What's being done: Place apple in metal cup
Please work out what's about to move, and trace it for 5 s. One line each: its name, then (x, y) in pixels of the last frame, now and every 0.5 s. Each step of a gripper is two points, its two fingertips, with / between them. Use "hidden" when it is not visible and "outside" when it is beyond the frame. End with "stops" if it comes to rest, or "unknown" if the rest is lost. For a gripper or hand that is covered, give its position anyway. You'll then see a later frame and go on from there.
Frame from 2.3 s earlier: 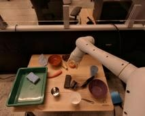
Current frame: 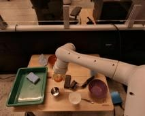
red-yellow apple: (58, 78) (57, 79) (57, 81) (56, 82) (56, 84) (55, 86) (55, 87) (55, 87) (55, 88) (55, 89) (55, 90)
robot's right gripper: (56, 80)/(55, 80) (54, 83)/(53, 83) (54, 85)/(53, 85) (54, 86)/(53, 86) (54, 88)/(52, 88) (53, 89)/(52, 89) (55, 89)/(50, 89) (55, 90)/(51, 90) (55, 90)/(51, 90) (59, 90)/(46, 91) (61, 90)/(44, 91)

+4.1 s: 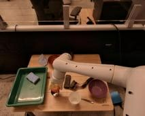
robot's right gripper: (55, 90)/(50, 90) (60, 90)/(45, 91) (61, 91)/(44, 91) stops

